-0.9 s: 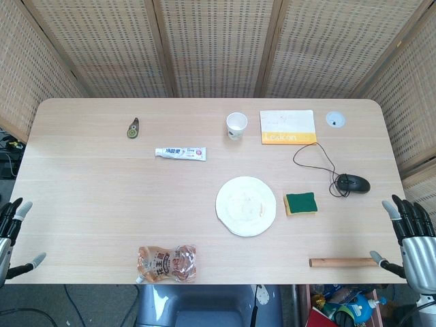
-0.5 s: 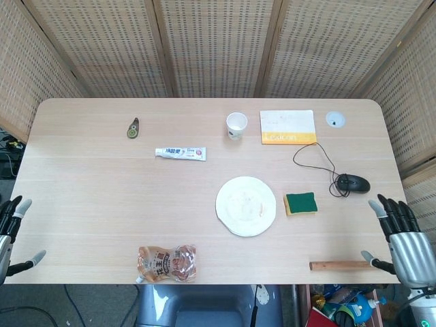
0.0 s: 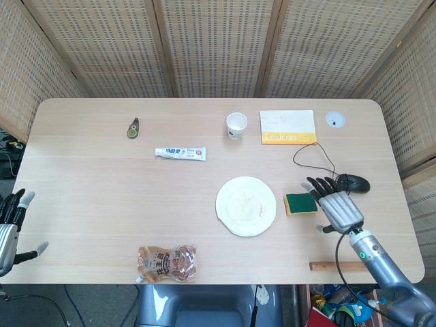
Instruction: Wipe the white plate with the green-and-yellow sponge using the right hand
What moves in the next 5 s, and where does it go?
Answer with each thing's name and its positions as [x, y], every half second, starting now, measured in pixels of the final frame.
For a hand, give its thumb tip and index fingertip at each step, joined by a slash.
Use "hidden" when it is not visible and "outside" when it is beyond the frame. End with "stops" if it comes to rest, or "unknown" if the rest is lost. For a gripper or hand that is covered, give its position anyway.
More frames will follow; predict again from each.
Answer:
green-and-yellow sponge: [300, 204] [300, 204] [300, 204] [296, 204] [281, 202] [255, 206] [257, 212] [259, 216] [258, 214] [258, 208] [260, 211]
white plate: [246, 206] [246, 206] [246, 206] [246, 206] [246, 206] [246, 206] [247, 207] [251, 207] [252, 207] [251, 206] [256, 209]
right robot hand: [317, 228]/[302, 184] [305, 222]/[287, 184] [299, 218]/[284, 186] [293, 215]/[282, 190] [277, 213]/[267, 190] [253, 217]/[242, 195] [254, 221]/[243, 200] [255, 223]/[246, 203] [254, 222]/[244, 202] [253, 217]/[244, 196] [257, 220]/[247, 200]

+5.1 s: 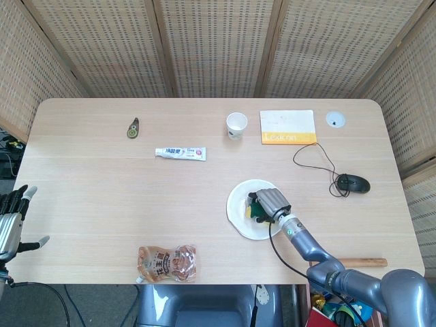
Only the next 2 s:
green-and-yellow sponge: [261, 212] [260, 211] [270, 191] [293, 192] [294, 192]
right robot hand: [258, 221]/[248, 201] [256, 219]/[247, 200] [266, 201]/[257, 181] [290, 201]/[281, 176] [295, 205]/[285, 163]

